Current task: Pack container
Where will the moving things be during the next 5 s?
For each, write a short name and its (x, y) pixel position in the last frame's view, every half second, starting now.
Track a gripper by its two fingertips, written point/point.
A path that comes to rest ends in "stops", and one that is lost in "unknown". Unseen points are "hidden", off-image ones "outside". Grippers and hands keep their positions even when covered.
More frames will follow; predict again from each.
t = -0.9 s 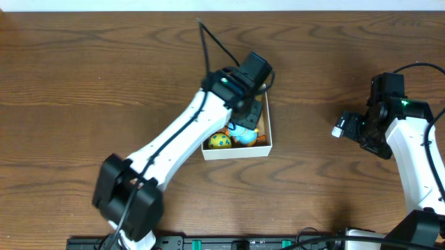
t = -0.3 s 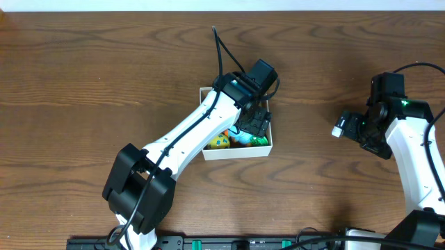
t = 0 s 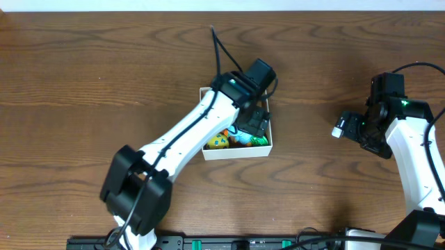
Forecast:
robot's left gripper: (230, 118)/(259, 129) (150, 80)/(187, 77) (124, 85)/(161, 78) (124, 139)/(162, 134) (119, 164)/(157, 159) (119, 164)/(157, 159) (119, 165)/(157, 160) (119, 165)/(157, 160) (119, 165)/(157, 160) (119, 165)/(157, 160) (114, 175)/(150, 168)
robot's right gripper: (339, 132)/(372, 148) (308, 95)/(344, 100) (304, 89)/(341, 91) (320, 128)/(360, 132) (323, 155)/(360, 161) (323, 157)/(360, 164) (311, 155)/(346, 154) (314, 142)/(352, 136) stops

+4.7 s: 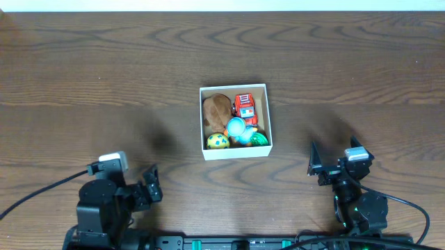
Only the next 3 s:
robot's left gripper: (118, 173)/(155, 167) (113, 159)/(149, 153) (104, 146)/(140, 137) (109, 145)/(144, 138) stops

